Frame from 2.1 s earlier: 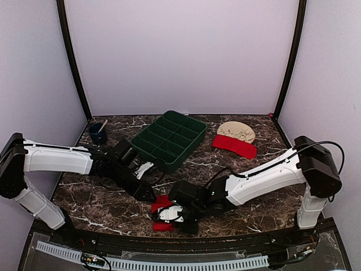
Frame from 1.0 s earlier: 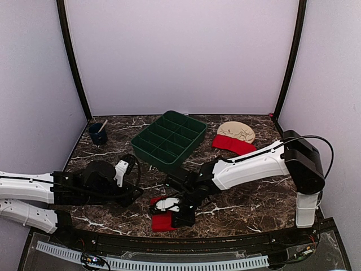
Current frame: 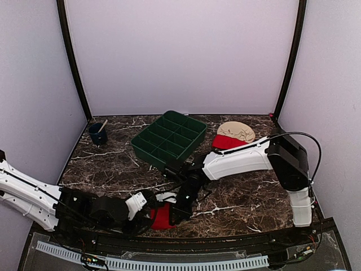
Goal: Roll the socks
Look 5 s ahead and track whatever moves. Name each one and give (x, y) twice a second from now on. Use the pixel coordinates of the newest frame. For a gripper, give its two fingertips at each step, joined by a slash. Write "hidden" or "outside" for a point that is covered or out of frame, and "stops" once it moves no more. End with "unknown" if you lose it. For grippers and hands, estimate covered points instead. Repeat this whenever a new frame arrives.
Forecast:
red sock: (161, 214) (162, 214) (163, 214) (164, 214) (166, 213) (167, 212) (168, 211) (169, 210) (170, 209) stops
robot's left gripper: (147, 213)/(152, 221) (156, 219)/(161, 230) (156, 214)/(161, 225) (157, 218)/(162, 229) (159, 220)/(162, 227) (162, 221)/(164, 224) (163, 220)/(165, 223) (164, 220)/(165, 223) (166, 221)/(167, 223) (167, 221)/(168, 222) (169, 220)/(169, 220)
robot's right gripper: (171, 224)/(171, 223) (172, 223)/(172, 223) (172, 223)/(172, 223) (172, 223)/(172, 223) (173, 222)/(173, 222) (175, 222)/(176, 219) (177, 217)/(179, 214) (181, 209)/(184, 206) (191, 202)/(194, 196) (189, 212)/(192, 203) (183, 220)/(185, 210)

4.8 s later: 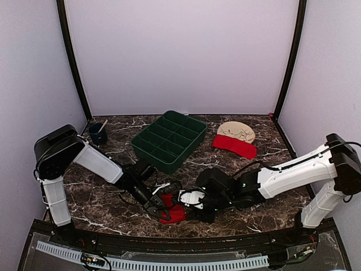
red sock: (172, 208) (171, 210) (170, 211) (170, 211) (170, 212) (170, 211) (169, 211) (169, 213) (170, 214) (172, 215) (174, 215)
robot's left gripper: (169, 219)/(169, 219) (168, 222)/(168, 222) (168, 222)/(168, 222) (168, 223)/(168, 223) (167, 223)/(168, 223) (162, 215)/(165, 216) (158, 207)/(162, 208) (149, 192)/(153, 195) (148, 196)/(154, 200) (151, 201)/(156, 206) (158, 212)/(161, 219)
robot's right gripper: (186, 218)/(188, 208) (179, 221)/(180, 211) (179, 226)/(179, 217) (177, 226)/(178, 218) (178, 223)/(178, 221) (177, 223)/(177, 222) (175, 223)/(175, 221) (177, 223)/(177, 222) (176, 223)/(176, 222) (177, 223)/(177, 222) (180, 225)/(180, 224)

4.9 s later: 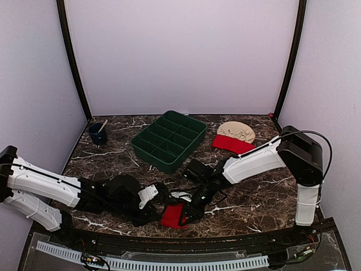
robot's left gripper: (156, 210)/(160, 218) (166, 216)/(168, 224) (167, 219)/(169, 228) (169, 222)/(170, 230) (170, 225)/(171, 229) (172, 225)/(173, 228) (173, 223)/(173, 226) (174, 221)/(175, 223) (174, 222)/(174, 223) (171, 225)/(171, 225) (170, 226)/(170, 226)
robot's right gripper: (180, 225)/(180, 224) (180, 226)/(180, 225) (180, 227)/(180, 226) (181, 227)/(181, 226) (181, 228)/(182, 226) (184, 225)/(185, 223) (189, 218)/(190, 216) (192, 212)/(194, 210) (195, 207)/(198, 203) (191, 217)/(193, 211) (184, 226)/(186, 218)

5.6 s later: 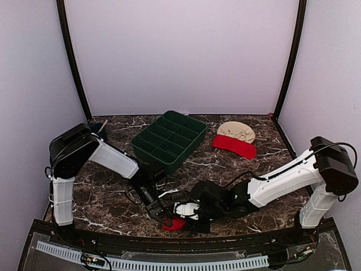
robot's left gripper: (170, 226)/(170, 226) (170, 226)/(170, 226) (169, 225)/(170, 226) (164, 220)/(166, 221) (159, 212)/(162, 214) (153, 197)/(157, 200) (153, 189)/(157, 194) (158, 193)/(161, 201) (163, 207)/(165, 216) (172, 216)/(173, 226) (174, 219)/(174, 229)
robot's right gripper: (182, 230)/(183, 221) (182, 229)/(183, 224) (181, 227)/(182, 226) (181, 227)/(181, 226) (181, 226)/(181, 225) (182, 224)/(182, 224) (183, 224)/(183, 224) (185, 224)/(186, 224) stops

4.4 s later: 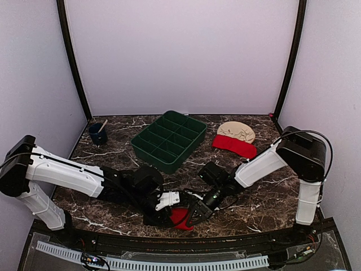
robot's left gripper: (171, 215)/(172, 225) (174, 219)/(174, 229) (175, 219)/(175, 229) (176, 221)/(176, 228) (176, 223)/(176, 227) (178, 223)/(178, 226) (177, 223)/(178, 225) (177, 223)/(177, 225) (177, 228)/(177, 229) stops
robot's right gripper: (187, 225)/(188, 225) (188, 224)/(188, 224) (188, 225)/(188, 224) (188, 225)/(188, 225) (189, 225)/(190, 224) (192, 221)/(193, 220) (195, 216)/(196, 215) (198, 208)/(200, 206) (200, 205)/(203, 201) (197, 220)/(200, 214) (189, 231)/(192, 221)

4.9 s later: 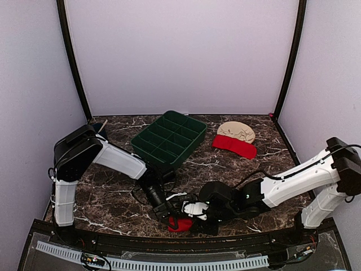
red sock: (180, 224) (180, 224) (179, 224) (178, 224) (176, 223) stops
robot's left gripper: (175, 228)/(175, 228) (175, 228)/(175, 229) (175, 228)/(175, 229) (174, 228)/(175, 228) (170, 224)/(171, 225) (168, 221)/(169, 222) (162, 219)/(163, 221) (155, 208)/(158, 210) (150, 194)/(155, 198) (157, 201)/(161, 207) (162, 208)/(165, 216)
robot's right gripper: (189, 231)/(192, 221) (188, 232)/(190, 221) (187, 230)/(188, 223) (186, 228)/(187, 226) (184, 227)/(185, 225) (183, 226)/(184, 225) (183, 226)/(183, 225) (182, 227)/(182, 225) (182, 225)/(182, 224) stops

